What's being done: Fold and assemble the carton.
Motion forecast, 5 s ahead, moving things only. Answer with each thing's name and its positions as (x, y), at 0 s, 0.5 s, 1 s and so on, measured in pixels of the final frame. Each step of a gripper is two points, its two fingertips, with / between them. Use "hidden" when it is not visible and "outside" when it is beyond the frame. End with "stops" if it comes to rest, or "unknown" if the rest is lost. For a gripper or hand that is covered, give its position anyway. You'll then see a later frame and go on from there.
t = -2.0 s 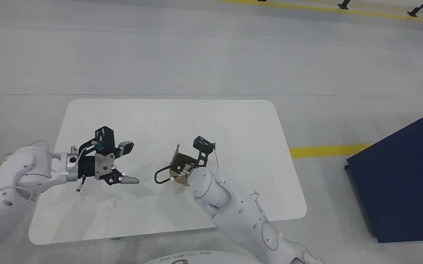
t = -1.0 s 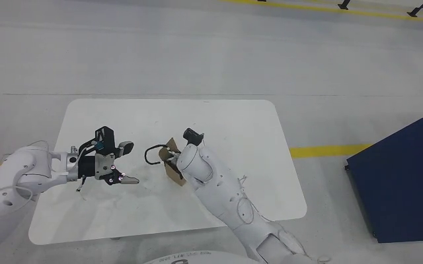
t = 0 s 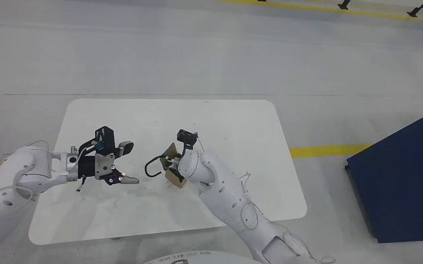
robot's left gripper: (133, 145)/(139, 185) (133, 145)/(139, 185) (133, 145)/(139, 185) (133, 145)/(139, 185) (133, 145)/(139, 185) (133, 145)/(139, 185) (133, 145)/(139, 185) (133, 145)/(139, 185) (133, 145)/(139, 185) (133, 145)/(139, 185) (140, 157)/(145, 196)
robot's right gripper: (173, 164)/(173, 165) (176, 167)/(176, 167) (174, 167)/(174, 167) (174, 167)/(174, 167) (176, 170)/(177, 169) (174, 170)/(175, 169) (175, 164)/(176, 165) (179, 154)/(179, 154) (176, 154)/(176, 155) stops

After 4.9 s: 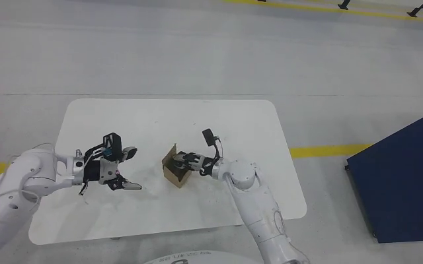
brown cardboard carton: (176, 167) (176, 167) (174, 166) (174, 165) (174, 162) (173, 157) (173, 156) (172, 156) (172, 157) (171, 159) (170, 160)
robot's left gripper: (136, 150)/(141, 190) (147, 157)/(159, 191) (154, 151)/(168, 180) (157, 149)/(171, 177) (163, 150)/(173, 173) (166, 152)/(173, 166) (165, 150)/(172, 165) (149, 130)/(161, 160) (126, 122)/(147, 151) (146, 135)/(160, 162) (141, 132)/(153, 161)
robot's right gripper: (174, 157)/(174, 157) (173, 157)/(173, 157) (175, 160)/(175, 161) (179, 168)/(182, 175) (177, 169)/(182, 180) (175, 157)/(182, 168) (176, 157)/(182, 165) (175, 160)/(181, 166) (175, 161)/(180, 166) (178, 159)/(184, 165) (178, 159)/(183, 164)

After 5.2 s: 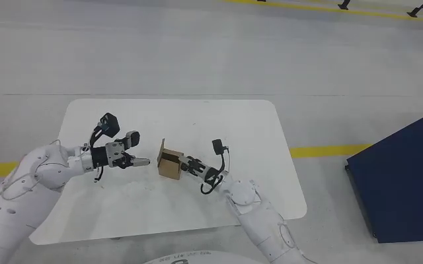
robot's left gripper: (139, 135)/(150, 164) (149, 151)/(153, 176) (147, 143)/(148, 140) (156, 150)/(161, 148) (159, 146)/(163, 146) (159, 147)/(166, 148) (156, 149)/(166, 149) (162, 150)/(169, 150) (161, 149)/(161, 149) (157, 153)/(158, 153) (149, 154)/(159, 154)

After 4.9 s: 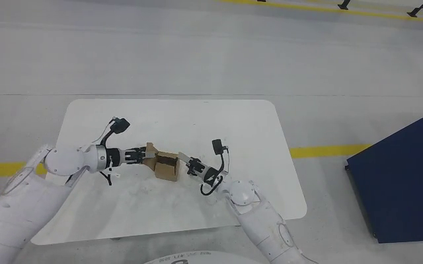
robot's left gripper: (151, 155)/(157, 154) (126, 145)/(135, 150) (145, 156)/(155, 157) (149, 155)/(157, 155) stops
robot's right gripper: (178, 154)/(188, 165) (176, 152)/(186, 164) (172, 154)/(182, 165) (169, 152)/(185, 166) (166, 153)/(183, 164) (165, 155)/(184, 163) (165, 155)/(183, 166) (165, 158)/(182, 165) (165, 159)/(182, 165) (175, 149)/(182, 159) (178, 156)/(178, 156)

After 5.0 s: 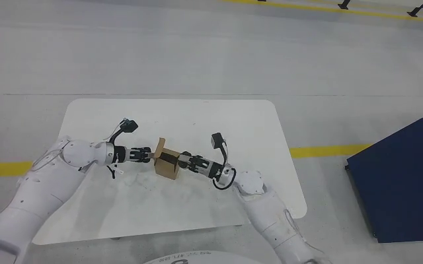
brown cardboard carton: (167, 161) (168, 161) (170, 163) (170, 167) (171, 167) (172, 168) (173, 168) (175, 167) (176, 168) (176, 168) (171, 166)
robot's left gripper: (151, 155)/(159, 156) (152, 156)/(160, 157) (153, 157)/(159, 159) (147, 165)/(154, 163) (151, 168)/(159, 166) (152, 167)/(160, 166) (158, 165)/(164, 165) (163, 161)/(168, 161) stops
robot's right gripper: (178, 156)/(178, 156) (170, 153)/(171, 153) (171, 153)/(171, 153) (173, 162)/(173, 162) (174, 165)/(174, 165) (171, 160)/(171, 160) (170, 160)/(170, 160) (171, 159)/(171, 159) (191, 163)/(191, 163) (183, 160)/(187, 166) (175, 159)/(181, 167)

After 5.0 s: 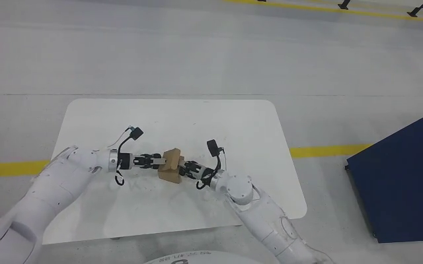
robot's right gripper: (175, 159)/(181, 167) (182, 153)/(185, 163) (187, 157)/(193, 172) (190, 159)/(194, 173) (185, 160)/(189, 169) (187, 159)/(191, 168) (184, 160)/(189, 169) (183, 160)/(189, 169) (184, 160)/(190, 169) (185, 156)/(192, 171) (180, 157)/(191, 172)

